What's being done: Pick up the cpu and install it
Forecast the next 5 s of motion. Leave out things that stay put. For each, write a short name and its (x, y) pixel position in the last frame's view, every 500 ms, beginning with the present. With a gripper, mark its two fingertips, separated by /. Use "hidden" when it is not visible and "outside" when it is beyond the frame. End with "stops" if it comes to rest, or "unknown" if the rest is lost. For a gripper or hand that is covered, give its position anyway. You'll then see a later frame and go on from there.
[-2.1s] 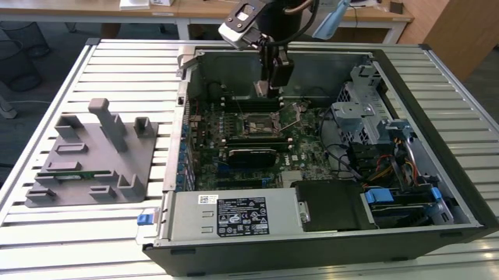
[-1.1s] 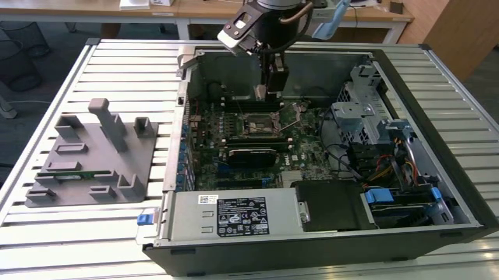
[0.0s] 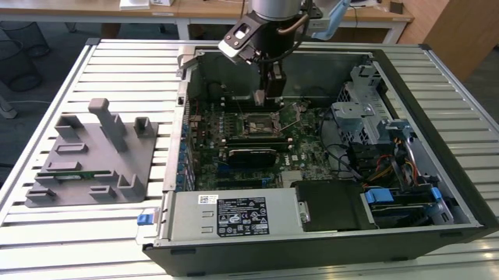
silver square CPU: (264, 97) (264, 100) (263, 103) (263, 105) (262, 108) (262, 110) (261, 113) (261, 115) stops
gripper: (268, 109)/(264, 96) (267, 112)/(263, 98) (267, 115)/(263, 101) (266, 117)/(262, 104) (266, 120)/(262, 106) (265, 122)/(262, 109) (264, 125)/(261, 111) (264, 127)/(260, 114) stops

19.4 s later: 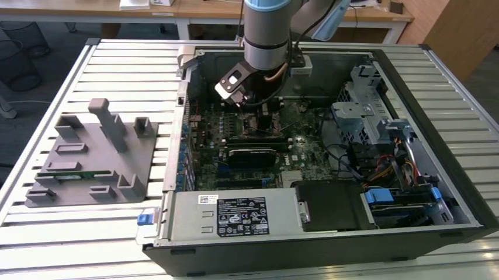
gripper: (260, 137)/(259, 121) (260, 136)/(259, 120) (260, 132)/(259, 120) (259, 127)/(259, 123) (259, 123)/(259, 123) (258, 122)/(258, 122) (258, 121)/(258, 121) (258, 119)/(258, 119) (258, 118)/(258, 118) (260, 118)/(260, 118) (264, 117)/(264, 117)

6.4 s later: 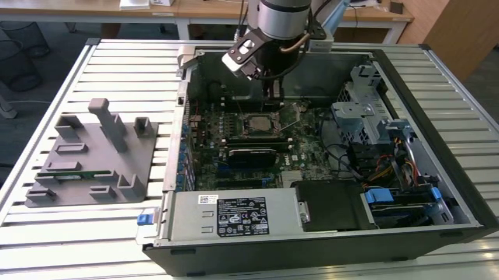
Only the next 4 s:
gripper: (266, 115)/(266, 114) (269, 116)/(269, 116) (276, 117)/(276, 116) (282, 116)/(282, 116) (283, 114)/(283, 114) (285, 115)/(285, 115) (291, 115)/(291, 115) (295, 114)/(295, 113) (300, 112)/(300, 112)

